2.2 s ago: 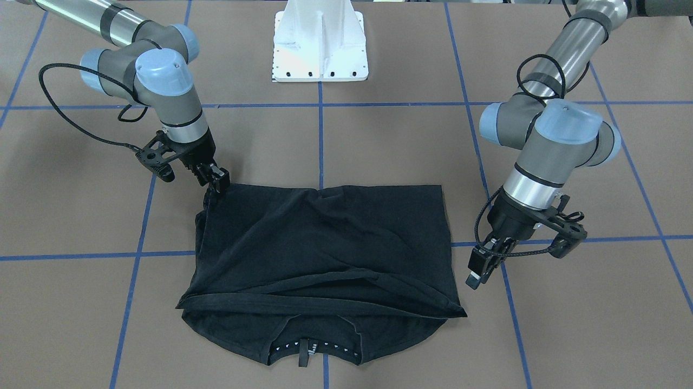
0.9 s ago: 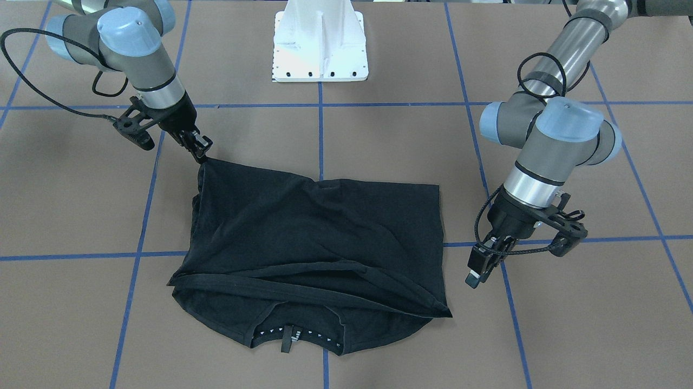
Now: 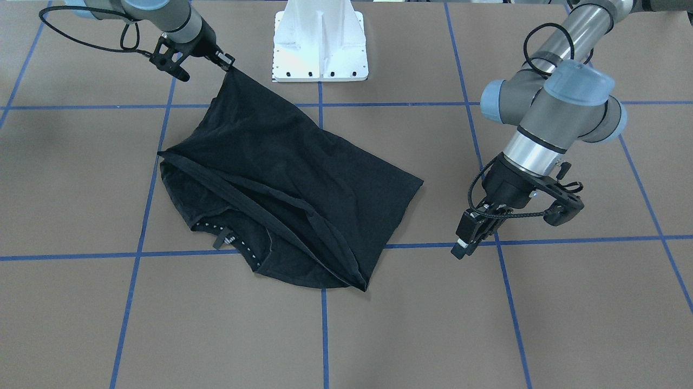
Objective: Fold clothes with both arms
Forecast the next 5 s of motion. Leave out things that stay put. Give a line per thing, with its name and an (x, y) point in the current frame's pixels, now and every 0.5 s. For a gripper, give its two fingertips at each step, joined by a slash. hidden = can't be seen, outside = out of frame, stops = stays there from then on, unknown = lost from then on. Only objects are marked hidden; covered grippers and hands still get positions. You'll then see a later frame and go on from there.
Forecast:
black T-shirt: (285, 189) (281, 168) (281, 168) (281, 168) (281, 168) (281, 168) (281, 168) (281, 168) (281, 168) (297, 192) (309, 213)
robot's left gripper: (465, 253)/(457, 257) (458, 236)/(449, 239) (448, 194)/(435, 197) (429, 176)/(415, 180) (420, 169)/(406, 174) (418, 171)/(405, 176) (416, 172)/(405, 176) (413, 174)/(408, 176) (409, 175)/(409, 175) (425, 222)/(424, 222) (425, 302)/(425, 302)
robot's right gripper: (229, 67)/(229, 67) (240, 46)/(234, 42) (243, 63)/(221, 48) (240, 93)/(215, 76) (240, 121)/(216, 104) (239, 127)/(215, 110) (237, 131)/(213, 113) (236, 133)/(212, 114) (236, 133)/(212, 115) (237, 133)/(213, 114) (234, 139)/(210, 121)

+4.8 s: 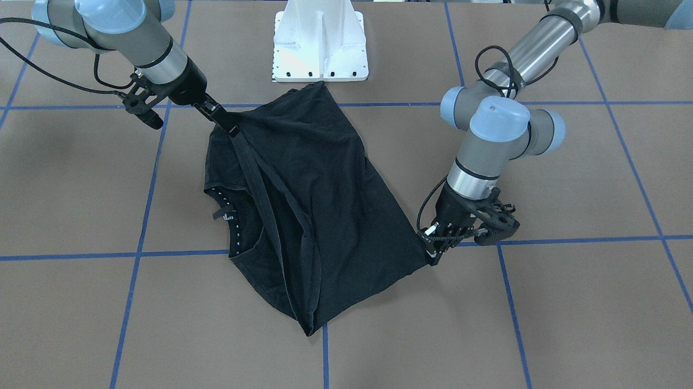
black T-shirt: (306, 206) (313, 220) (319, 234) stops
robot's left gripper: (430, 262)/(430, 262) (415, 335)/(415, 336) (425, 345)/(412, 348) (474, 296)/(440, 300) (506, 262)/(475, 262) (524, 245)/(494, 245) stops
robot's right gripper: (236, 134)/(212, 116) (232, 145)/(209, 127) (246, 151)/(222, 135) (277, 134)/(246, 125) (288, 118)/(260, 125) (284, 127)/(269, 136) (285, 127)/(274, 134) (281, 128)/(274, 132) (280, 128)/(275, 131) (277, 129)/(277, 129) (258, 125)/(258, 125)

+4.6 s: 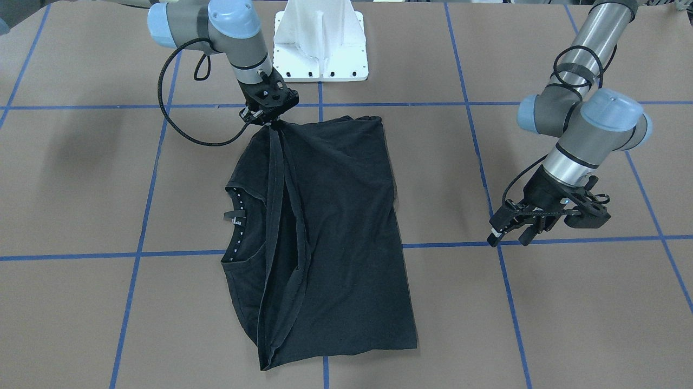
robot's right gripper: (275, 128)/(275, 128) (254, 123)/(254, 123) (248, 119)/(248, 119) (259, 116)/(240, 124) (272, 112)/(249, 122) (272, 121)/(259, 127) (272, 124)/(258, 131) (274, 127)/(261, 134) (273, 129)/(262, 135) (267, 132)/(267, 133) (257, 131)/(257, 131)

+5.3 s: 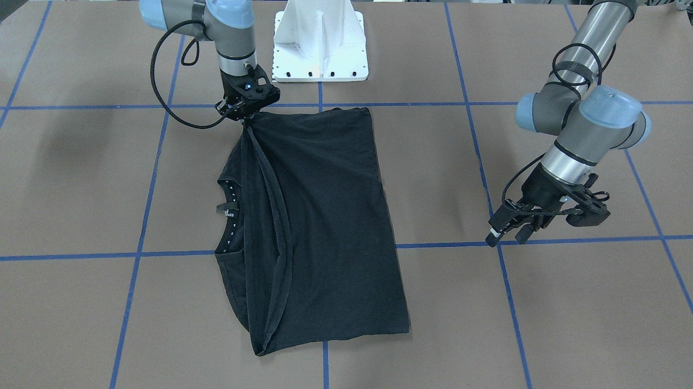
robot's right gripper: (247, 126)/(247, 126) (242, 119)/(241, 120) (250, 115)/(234, 120) (258, 113)/(237, 113) (261, 117)/(243, 111) (257, 119)/(237, 110) (258, 122)/(237, 112) (259, 126)/(239, 116) (260, 129)/(240, 118) (258, 131)/(240, 121) (252, 129)/(245, 126)

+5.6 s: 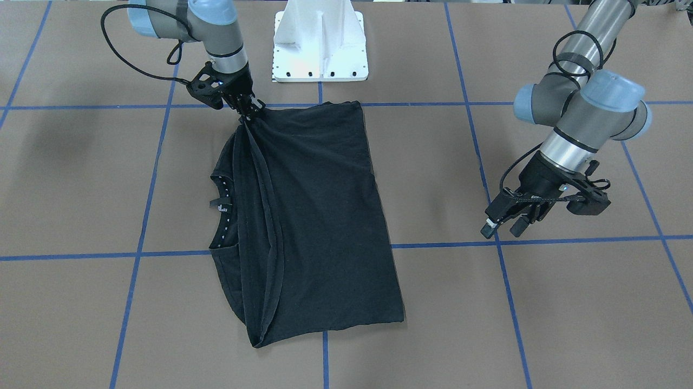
black T-shirt: (306, 221) (306, 221) (306, 221) (306, 221) (306, 221) (306, 221) (306, 221) (307, 217) (308, 206) (309, 195) (311, 192)
robot's left gripper: (512, 235)/(485, 236) (470, 206)/(450, 210) (422, 148)/(405, 151) (394, 120)/(377, 125) (381, 112)/(364, 117) (370, 102)/(356, 108) (363, 103)/(350, 108) (359, 106)/(351, 109) (354, 106)/(354, 106) (356, 83)/(355, 83) (356, 45)/(356, 45)
robot's right gripper: (250, 125)/(249, 124) (250, 121)/(249, 121) (249, 120)/(249, 120) (249, 120)/(249, 120) (249, 120)/(249, 120) (250, 119)/(249, 119) (250, 119)/(249, 119) (250, 119)/(250, 119) (251, 119)/(250, 118) (251, 110)/(250, 110) (241, 88)/(240, 88)

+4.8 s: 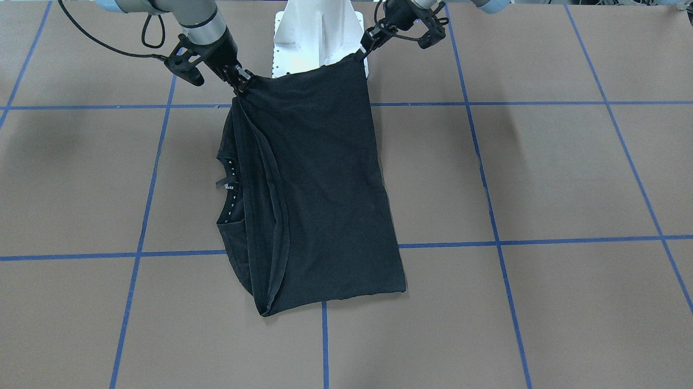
black T-shirt: (310, 189) (312, 196) (315, 205) (318, 218) (320, 228) (322, 233) stops
robot's left gripper: (356, 61)/(356, 61) (362, 58)/(362, 58) (376, 124)/(376, 124) (397, 184)/(396, 184) (410, 236)/(410, 237) (445, 284)/(436, 295) (466, 280)/(449, 293) (520, 238)/(490, 235) (652, 216)/(611, 202) outside/(684, 164) outside
robot's right gripper: (245, 97)/(244, 96) (239, 104)/(238, 104) (245, 158)/(244, 158) (249, 204)/(248, 203) (255, 246)/(253, 244) (269, 298)/(244, 278) (253, 300)/(220, 275) (154, 280)/(116, 266) (42, 226)/outside outside outside

